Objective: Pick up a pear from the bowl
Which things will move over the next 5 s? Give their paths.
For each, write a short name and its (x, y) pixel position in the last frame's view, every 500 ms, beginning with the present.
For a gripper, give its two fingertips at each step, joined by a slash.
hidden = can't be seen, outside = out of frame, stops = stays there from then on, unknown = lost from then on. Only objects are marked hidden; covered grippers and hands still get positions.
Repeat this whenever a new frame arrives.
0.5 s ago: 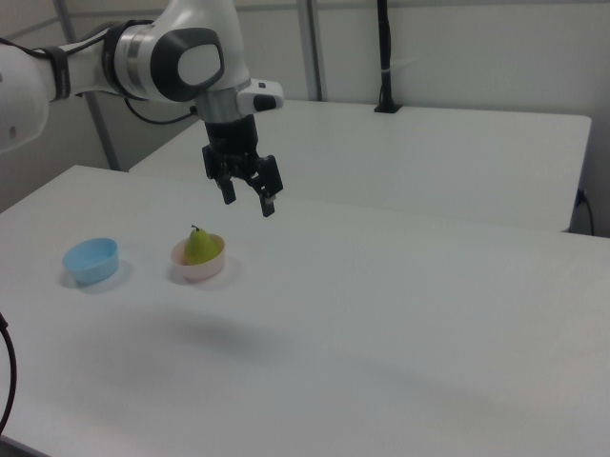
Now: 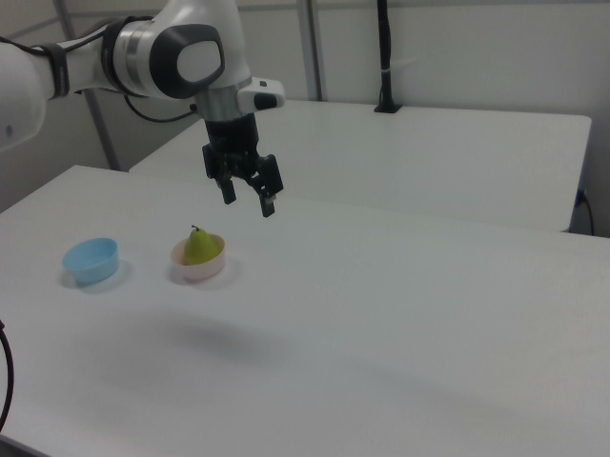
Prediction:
green pear: (200, 248) (200, 248) (200, 248) (200, 248) (200, 248) (200, 246) (202, 233) (204, 220) (224, 220) (240, 232) (248, 262)
gripper: (269, 215)/(233, 204) (264, 206)/(228, 196) (218, 205)/(182, 199) (209, 230)/(175, 225) (210, 247)/(181, 243) (213, 250)/(187, 248) (213, 250)/(188, 248) (214, 223)/(189, 220) (231, 205)/(204, 202) (263, 257)/(233, 253) (275, 297)/(245, 293)

